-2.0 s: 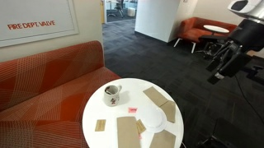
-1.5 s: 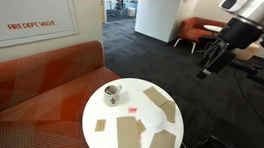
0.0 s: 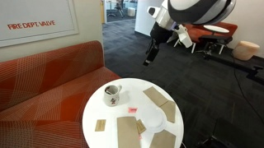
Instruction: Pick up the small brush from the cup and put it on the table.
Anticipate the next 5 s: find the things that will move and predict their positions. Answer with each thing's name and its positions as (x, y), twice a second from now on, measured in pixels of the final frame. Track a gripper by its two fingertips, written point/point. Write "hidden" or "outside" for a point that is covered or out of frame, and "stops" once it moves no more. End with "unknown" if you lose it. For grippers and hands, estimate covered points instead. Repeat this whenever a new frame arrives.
gripper: (147, 54)/(145, 64) (138, 62)/(136, 73) (131, 70)/(129, 81) (124, 74)/(122, 85) (119, 78)/(117, 89) (117, 81)/(116, 93) (113, 85)/(112, 93) (112, 86)/(111, 90) (112, 88)/(111, 92) (111, 89)/(111, 94) (110, 90)/(110, 95)

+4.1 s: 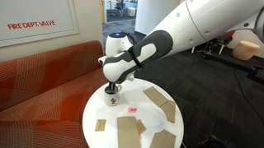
small black brush: (111, 95) (111, 95) (111, 95) (111, 95) (110, 93) (115, 84) (120, 73) (128, 70) (137, 74) (141, 80) (140, 86)
gripper: (112, 88)/(111, 93) (111, 90)/(110, 95) (110, 90)/(110, 95) (110, 92)/(110, 94) (109, 91)/(109, 92) (109, 81)/(108, 83) (114, 69)/(113, 71) (131, 62)/(130, 63) (140, 69)/(139, 70) (142, 78)/(141, 79) (141, 85)/(140, 86)

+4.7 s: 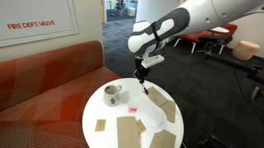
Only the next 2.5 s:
small black brush: (141, 84) (139, 87) (136, 89) (127, 91) (122, 91) (122, 91)
gripper: (142, 82)/(141, 83) (140, 86)/(139, 87) (139, 86)/(136, 88) (138, 77)/(129, 81) (139, 71)/(129, 75) (141, 58)/(130, 63)

